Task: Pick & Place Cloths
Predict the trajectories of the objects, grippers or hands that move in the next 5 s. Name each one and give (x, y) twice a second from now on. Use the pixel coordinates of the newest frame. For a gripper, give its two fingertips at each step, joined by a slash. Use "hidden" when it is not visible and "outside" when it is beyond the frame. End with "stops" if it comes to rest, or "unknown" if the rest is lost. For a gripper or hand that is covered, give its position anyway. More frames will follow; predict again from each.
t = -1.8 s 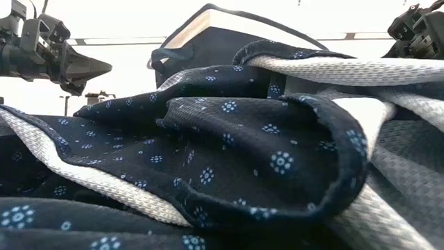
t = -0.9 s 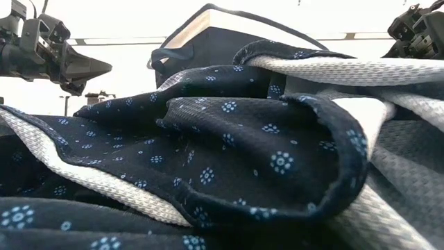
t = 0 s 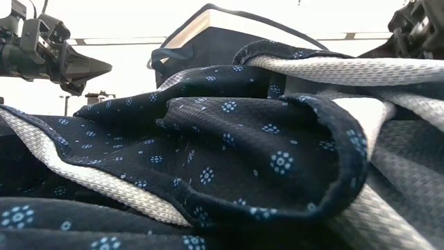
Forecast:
right gripper: (354, 60)/(353, 59) (350, 47)/(350, 48) (345, 38)/(345, 40) (337, 44)/(338, 47) (335, 50)/(336, 52) (323, 55)/(325, 56) (277, 47)/(280, 49) (285, 53)/(290, 56) (316, 73)/(322, 76) (306, 102)/(310, 101) (290, 112)/(293, 112)

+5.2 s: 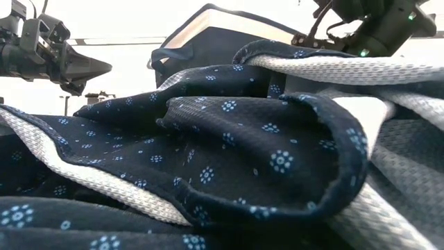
cream striped sock: hidden hidden (216, 33) (186, 39) (169, 40) (166, 40) (166, 44) (184, 40) (123, 17) (196, 33) (188, 36)
left gripper: (112, 68)/(111, 66) (112, 68)/(111, 66) (112, 68)/(111, 66) (101, 29)/(100, 30) outside outside outside outside outside outside outside
right gripper: (284, 115)/(287, 115) (271, 58)/(275, 60) outside outside outside outside outside outside outside outside outside

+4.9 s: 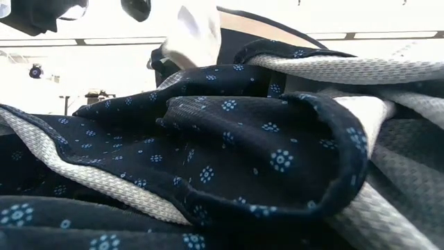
cream striped sock: (194, 35) (163, 40) (124, 31) (37, 28) hidden hidden hidden hidden hidden hidden hidden

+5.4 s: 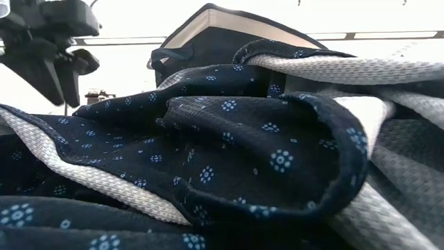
left gripper: (59, 105)/(75, 107) (41, 143)/(86, 139) (40, 166)/(94, 159) (57, 160)/(83, 156) outside outside outside outside outside outside outside

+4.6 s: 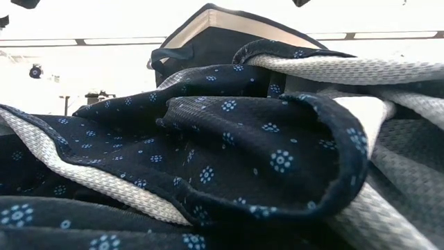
brown cloth: hidden hidden hidden hidden hidden hidden hidden hidden (265, 18) (214, 1) hidden
right gripper: (298, 7)/(298, 6) (310, 17)/(309, 16) (325, 63)/(323, 60) (368, 106)/(352, 102) (404, 144)/(377, 139) (406, 158)/(386, 152) (390, 143)/(386, 141) (378, 108)/(375, 106) outside outside outside

